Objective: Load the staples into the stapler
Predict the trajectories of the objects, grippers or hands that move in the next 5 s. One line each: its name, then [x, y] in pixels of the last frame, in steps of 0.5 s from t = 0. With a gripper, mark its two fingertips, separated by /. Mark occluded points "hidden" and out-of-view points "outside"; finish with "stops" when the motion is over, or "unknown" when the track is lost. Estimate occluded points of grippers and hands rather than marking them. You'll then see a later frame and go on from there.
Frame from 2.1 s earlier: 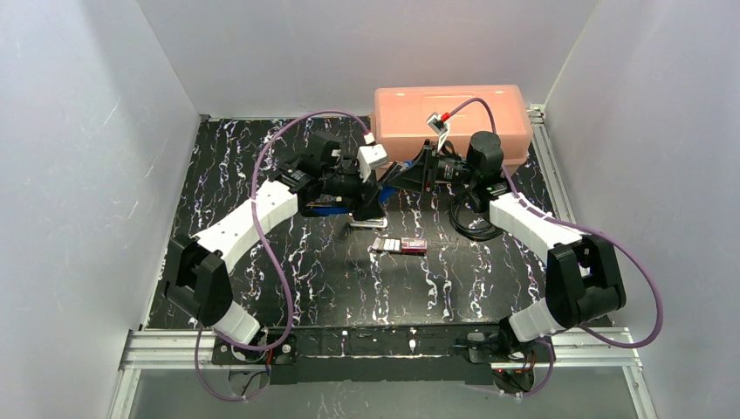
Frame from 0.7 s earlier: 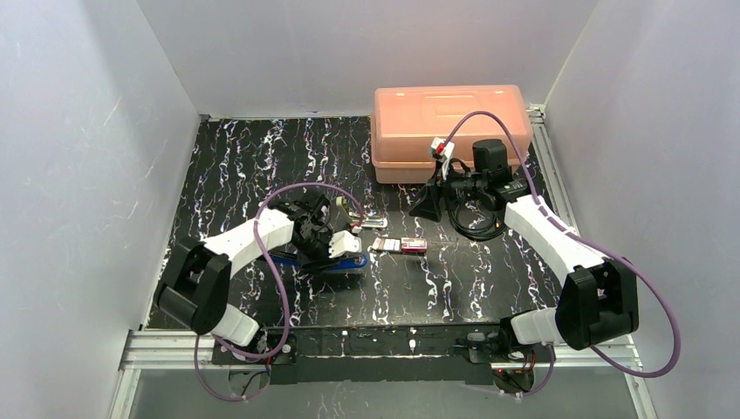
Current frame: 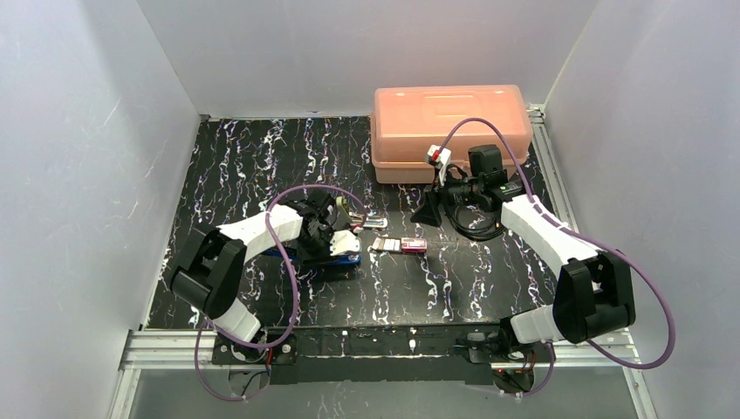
red staple box sleeve: [414, 245] [414, 245] [414, 245] [414, 245] [416, 245] [429, 243] [432, 243] stops
white staple box tray: [386, 244] [386, 244] [386, 245] [386, 246] [389, 248] [402, 255] [406, 258] stops
left gripper: [323, 267]/[326, 252] [327, 267]/[328, 253] [321, 262]/[327, 247] [315, 256]/[326, 241] [310, 251]/[325, 236] [308, 249]/[325, 234] [303, 245]/[326, 225] [302, 237]/[324, 213] [302, 233]/[324, 207] stops
right gripper: [412, 220]/[439, 226] [412, 220]/[439, 226] [403, 233]/[425, 238] [394, 245]/[411, 249] [389, 256]/[401, 259] [400, 258]/[413, 258] [399, 251]/[416, 256] [403, 253]/[416, 257] [407, 253]/[417, 257] stops

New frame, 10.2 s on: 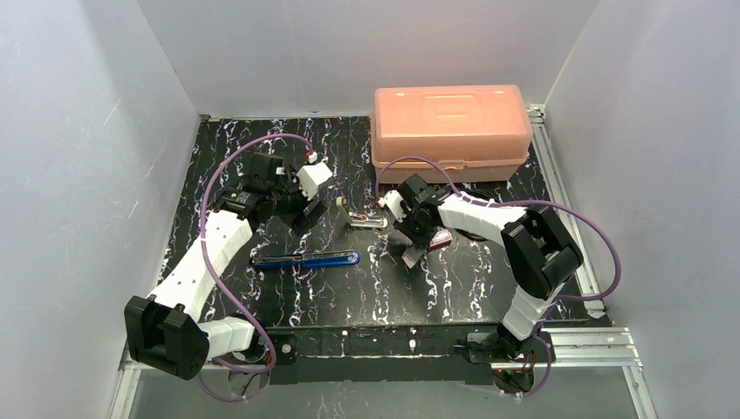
left gripper: [301, 234]/[324, 208] [301, 234]/[324, 209] [301, 235]/[324, 209] [301, 235]/[324, 209] [301, 235]/[324, 209] [301, 235]/[324, 209] [301, 234]/[324, 209] [299, 229]/[321, 202] [291, 218]/[308, 187] stops
right gripper: [416, 245]/[423, 248] [416, 245]/[423, 248] [416, 245]/[423, 248] [416, 245]/[423, 248] [416, 247]/[423, 250] [415, 249]/[422, 251] [415, 248]/[422, 250] [410, 243]/[418, 244] [391, 249]/[398, 249] [384, 250]/[391, 250] [382, 251]/[389, 251]

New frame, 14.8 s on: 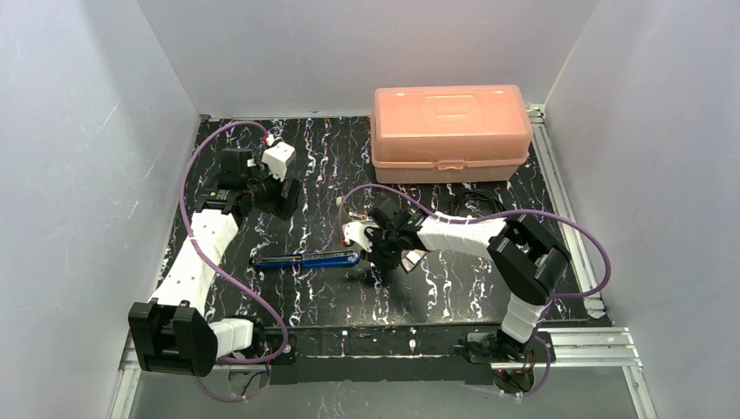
silver staple strip: hidden hidden [365, 247] [363, 240] [359, 233] [358, 230] [358, 229] [358, 228] [358, 228] [358, 228] [355, 236]
left gripper: [284, 218]/[298, 184] [286, 220]/[302, 187] [297, 231]/[317, 216] [320, 236]/[333, 219] [345, 238]/[350, 214] [355, 240]/[355, 218] [357, 235]/[357, 221] [357, 234]/[357, 224] [357, 234]/[357, 225] [357, 233]/[356, 226] [352, 239]/[352, 234]
right gripper: [373, 267]/[384, 270] [372, 266]/[382, 270] [369, 249]/[375, 254] [367, 239]/[370, 244] [364, 230]/[366, 236] [363, 228]/[364, 234] [362, 227]/[363, 234] [362, 227]/[363, 233] [362, 227]/[363, 233] [363, 227]/[364, 233] [371, 229]/[392, 231]

